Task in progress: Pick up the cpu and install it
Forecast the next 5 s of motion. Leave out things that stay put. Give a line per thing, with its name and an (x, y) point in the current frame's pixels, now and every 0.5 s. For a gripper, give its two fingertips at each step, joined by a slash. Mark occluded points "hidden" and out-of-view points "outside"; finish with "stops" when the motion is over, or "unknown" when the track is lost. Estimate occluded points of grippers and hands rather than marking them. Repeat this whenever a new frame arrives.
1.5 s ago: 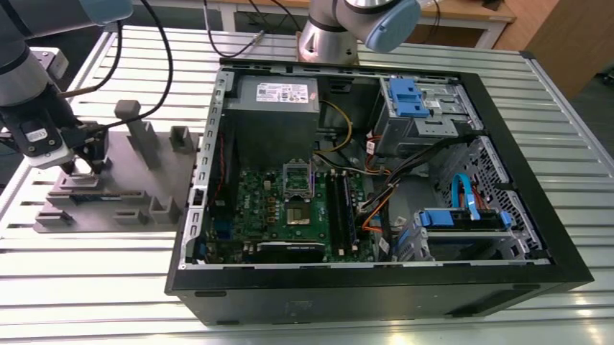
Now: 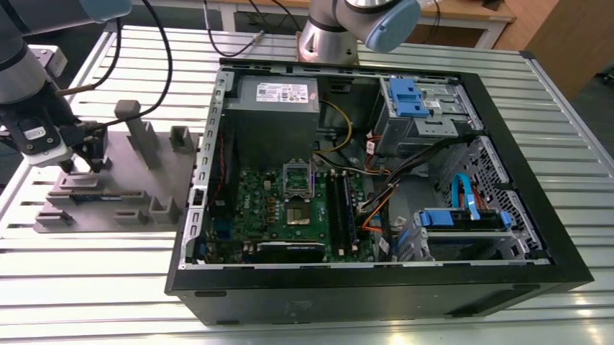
silver square CPU chip: (82, 164) (80, 163) (79, 161) (79, 161) (79, 161) (77, 160) (77, 159) (75, 158) stops
gripper: (103, 173)/(79, 174) (102, 172)/(78, 173) (101, 171)/(77, 171) (101, 171)/(77, 171) (101, 170)/(77, 171) (100, 170)/(76, 170) (99, 169)/(75, 169) (98, 167)/(74, 168) (97, 166)/(73, 167) stops

